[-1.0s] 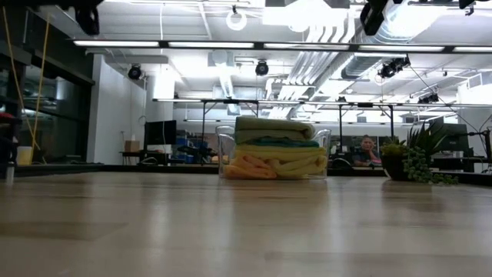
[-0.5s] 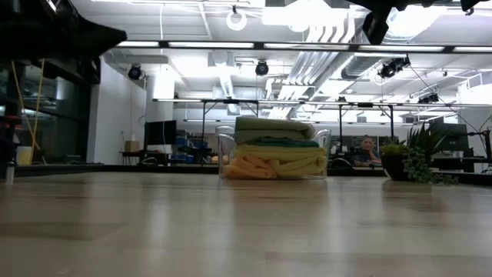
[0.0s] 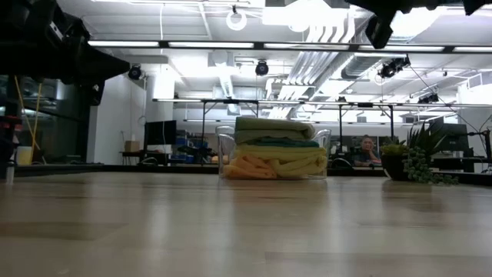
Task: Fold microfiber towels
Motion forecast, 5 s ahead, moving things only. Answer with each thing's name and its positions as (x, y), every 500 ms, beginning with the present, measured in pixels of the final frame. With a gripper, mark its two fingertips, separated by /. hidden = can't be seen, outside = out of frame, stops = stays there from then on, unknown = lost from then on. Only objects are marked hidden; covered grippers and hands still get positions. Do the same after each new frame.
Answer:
robot's right gripper: outside (384, 20)/(384, 20) (396, 38)/(396, 38) (386, 73)/(386, 73) stops

